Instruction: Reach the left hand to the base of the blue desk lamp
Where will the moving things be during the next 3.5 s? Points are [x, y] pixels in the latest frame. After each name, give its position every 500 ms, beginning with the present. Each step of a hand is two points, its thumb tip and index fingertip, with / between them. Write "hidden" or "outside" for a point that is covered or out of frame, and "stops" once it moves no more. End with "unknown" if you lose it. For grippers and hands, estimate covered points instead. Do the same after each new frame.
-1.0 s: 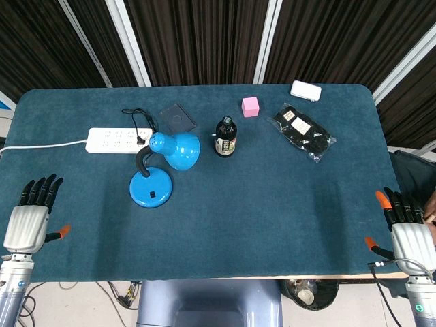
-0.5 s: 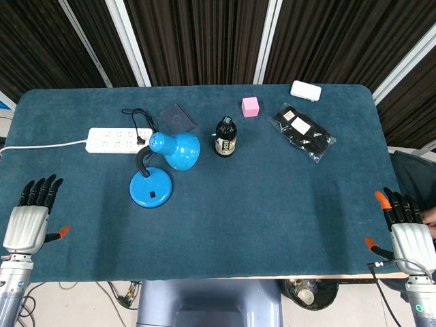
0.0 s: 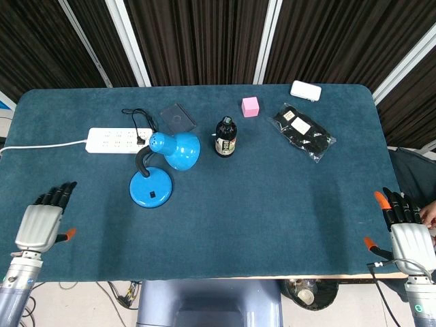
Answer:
left robot hand: [74, 230]/[76, 183] [115, 224]/[127, 193] [132, 224]/[143, 194] [138, 223]/[150, 194] [139, 225]/[152, 195] [139, 226]/[152, 195] [138, 220]/[150, 187] [136, 210]/[145, 174]

